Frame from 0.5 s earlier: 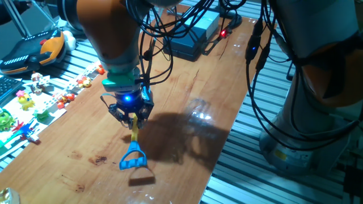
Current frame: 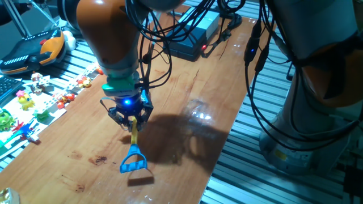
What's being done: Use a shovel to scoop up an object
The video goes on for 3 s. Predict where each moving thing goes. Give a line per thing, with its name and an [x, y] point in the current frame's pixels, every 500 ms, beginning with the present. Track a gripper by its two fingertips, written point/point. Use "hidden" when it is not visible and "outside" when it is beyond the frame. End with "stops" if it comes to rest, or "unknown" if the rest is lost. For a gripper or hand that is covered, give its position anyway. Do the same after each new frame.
blue and yellow toy shovel: [135, 126] [136, 130] [136, 134] stops
gripper: [134, 131]/[139, 130] [133, 133]/[138, 132] [132, 135]/[140, 134] [131, 132]/[139, 131] [131, 121]/[134, 120] [135, 102]/[135, 102] [142, 88]/[142, 88]

